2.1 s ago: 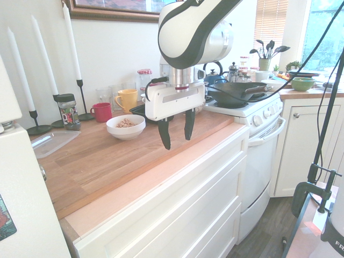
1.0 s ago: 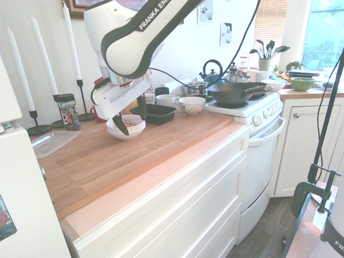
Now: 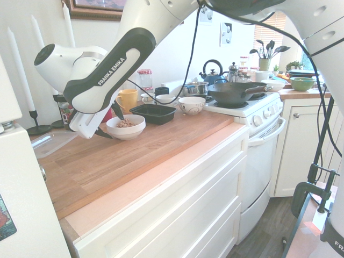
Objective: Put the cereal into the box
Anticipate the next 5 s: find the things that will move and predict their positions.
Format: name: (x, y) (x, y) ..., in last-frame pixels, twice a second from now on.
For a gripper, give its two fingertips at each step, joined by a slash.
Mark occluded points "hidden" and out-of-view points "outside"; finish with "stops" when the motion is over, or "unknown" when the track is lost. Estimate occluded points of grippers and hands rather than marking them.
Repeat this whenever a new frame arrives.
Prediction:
white bowl: (126, 127) (126, 127) (127, 126) (129, 126) (133, 124) (129, 121) (125, 109) (124, 95) (131, 88) (136, 88) (138, 93)
robot gripper: (112, 138)/(123, 120) (113, 137)/(123, 121) (114, 136)/(124, 122) (117, 135)/(123, 122) (122, 134)/(122, 124) (119, 132)/(118, 121) (113, 118)/(113, 106) (109, 100)/(113, 88) (115, 91)/(121, 80) (120, 88)/(127, 78) (121, 91)/(130, 82)

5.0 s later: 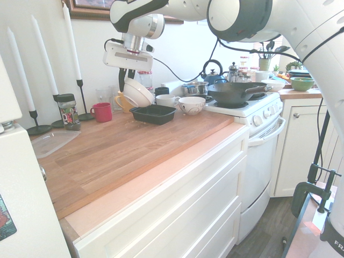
white bowl: (138, 93) (137, 96) (137, 94) (135, 96) (136, 93) (136, 93) (141, 94) (144, 96) (145, 94) (147, 90) (146, 90)
robot gripper: (121, 91)/(130, 82) (121, 91)/(132, 83) (123, 88)/(134, 81) (123, 88)/(135, 82) (125, 83)/(138, 80) (127, 82)/(140, 79) (132, 82)/(145, 81) (135, 83)/(149, 83) (137, 80)/(150, 80) (140, 75)/(153, 77) (139, 76)/(152, 76)

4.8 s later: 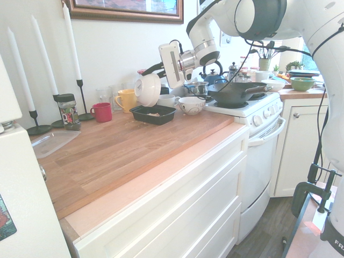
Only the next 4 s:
white bowl: (148, 90) (143, 89) (121, 92) (119, 102) (117, 111) (114, 121) (113, 123) stops
robot gripper: (142, 75)/(155, 77) (134, 77)/(148, 76) (106, 87)/(118, 79) (104, 101)/(113, 92) (103, 115)/(109, 104) (102, 129)/(105, 117) (101, 133)/(104, 121) (98, 136)/(104, 125) (97, 134)/(109, 122)

